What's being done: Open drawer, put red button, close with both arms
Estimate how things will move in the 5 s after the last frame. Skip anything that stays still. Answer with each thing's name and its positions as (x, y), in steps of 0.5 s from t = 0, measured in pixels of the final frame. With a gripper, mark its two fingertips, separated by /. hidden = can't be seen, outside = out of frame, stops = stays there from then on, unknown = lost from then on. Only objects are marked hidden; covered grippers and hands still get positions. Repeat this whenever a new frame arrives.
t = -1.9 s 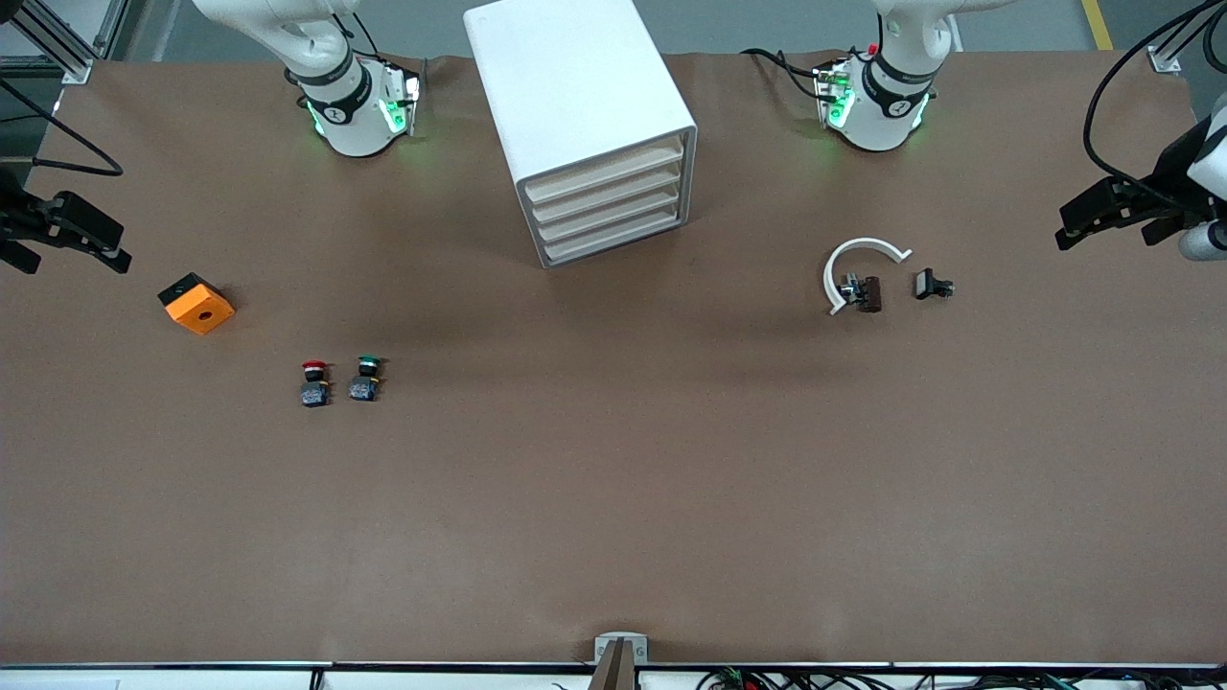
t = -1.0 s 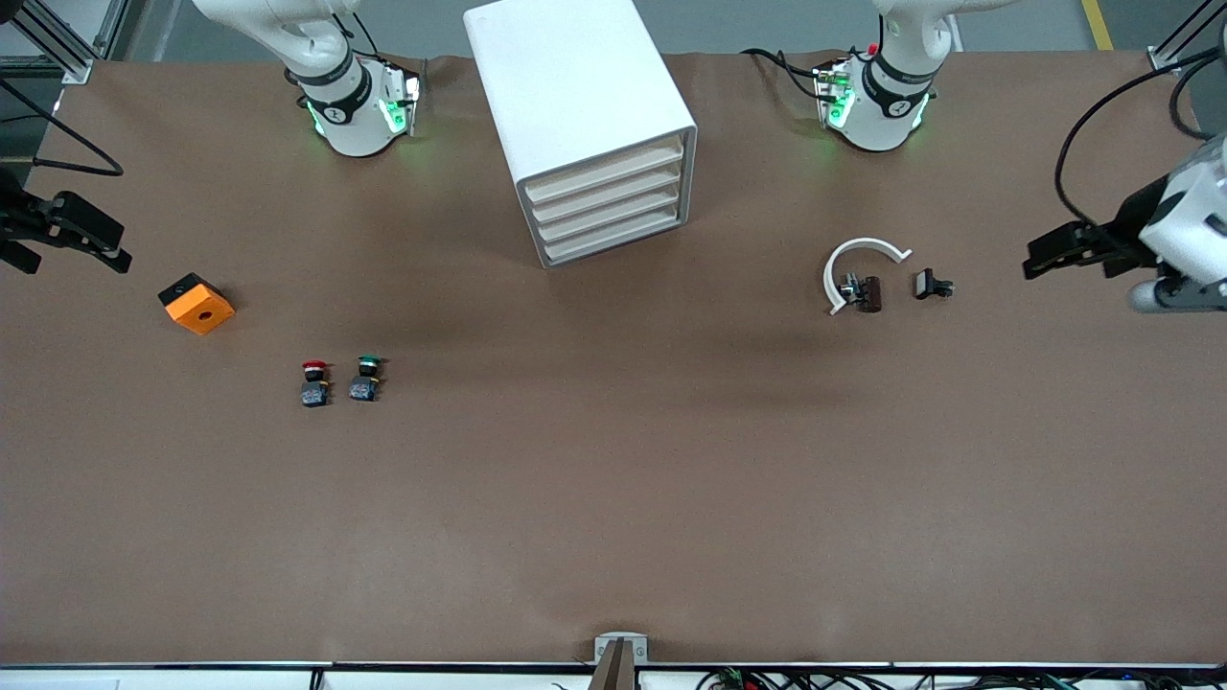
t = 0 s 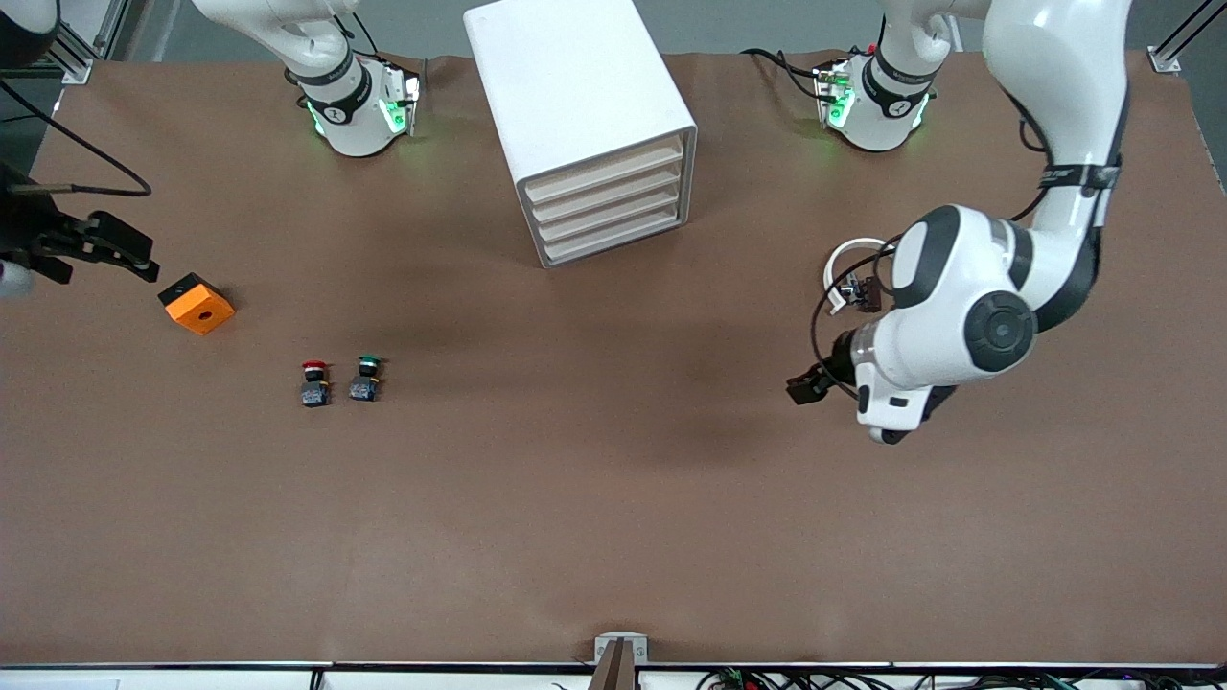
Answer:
red push button: (314, 383) (314, 383) (314, 383) (314, 383) (313, 383) (307, 383) (298, 361) (358, 300) (441, 259) (492, 245) (536, 233)
white drawer: (585, 132) (585, 132) (585, 132) (585, 132) (585, 132) (585, 132) (585, 132) (585, 132) (589, 141) (596, 157) (604, 176)
robot's left gripper: (793, 386)/(835, 349) (728, 380)/(734, 324) (687, 330)/(682, 278) (660, 296)/(655, 251) (649, 262)/(644, 223) (633, 238)/(629, 213) (617, 219)/(614, 201) (610, 201)/(608, 185) (611, 198)/(609, 187) (611, 198)/(610, 193) (630, 235)/(629, 230)
robot's right gripper: (73, 276)/(153, 274) (180, 320)/(247, 317) (252, 365)/(308, 362) (274, 384)/(325, 382) (288, 391)/(334, 389) (299, 399)/(321, 398) (266, 382)/(291, 381) (340, 310)/(368, 316) (451, 254)/(475, 266) (510, 242)/(531, 259) (513, 243)/(534, 260)

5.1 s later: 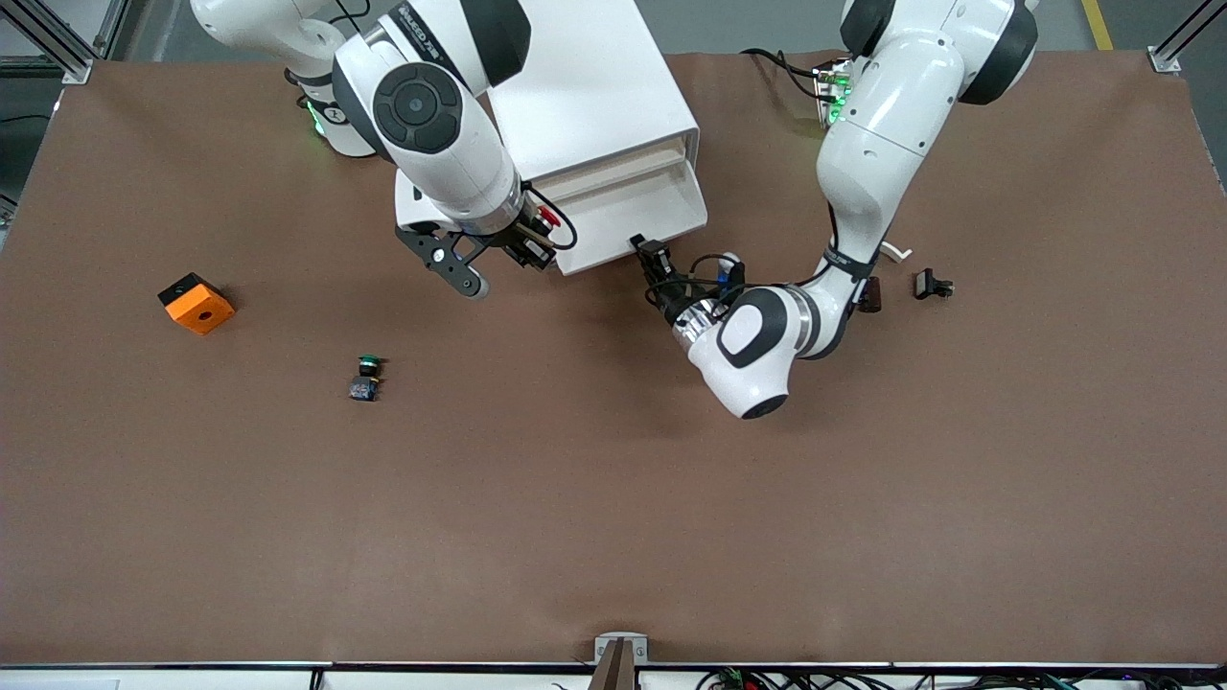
red push button: (537, 232) (574, 224) (621, 217) (629, 231) (638, 244) stops
white drawer: (608, 184) (621, 213) (625, 224) stops
robot's left gripper: (634, 244)/(634, 239) (649, 277)/(647, 270) (662, 309)/(657, 283) (686, 347)/(680, 309) (736, 374)/(732, 332) (777, 389)/(786, 335) (797, 385)/(828, 334) (767, 375)/(806, 334) (731, 332)/(777, 304) (688, 314)/(737, 294) (661, 299)/(710, 283)
robot's right gripper: (515, 242)/(535, 259) (551, 228)/(570, 247) (602, 220)/(616, 240) (622, 231)/(635, 251) (621, 244)/(634, 264) (619, 249)/(631, 269) (613, 233)/(641, 277) (596, 173)/(629, 220) (504, 127)/(550, 172) (293, 111)/(357, 137) (105, 160)/(176, 171)

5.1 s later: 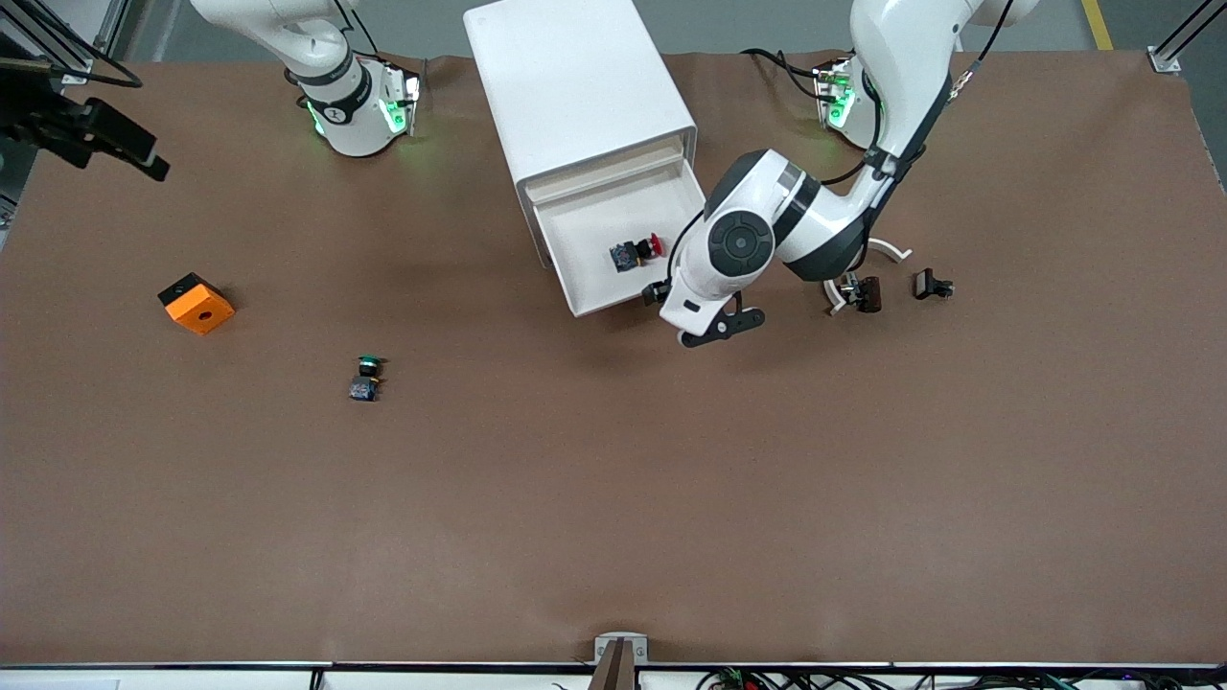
red push button: (635, 253) (617, 216) (606, 190) hidden hidden hidden hidden hidden hidden hidden hidden
white drawer: (625, 222) (607, 185) (594, 154) (585, 132) stops
robot's left gripper: (659, 297)/(708, 281) (631, 262)/(679, 245) (610, 231)/(657, 215) (598, 217)/(646, 201) (648, 311)/(694, 286) (814, 376)/(860, 340) (978, 357)/(1033, 324) (1087, 283)/(1162, 263) (1090, 231)/(1172, 218) (1051, 205)/(1132, 198) (1048, 206)/(1130, 199)
robot's right gripper: (94, 161)/(166, 173) (60, 192)/(136, 205) (54, 211)/(131, 223) stops

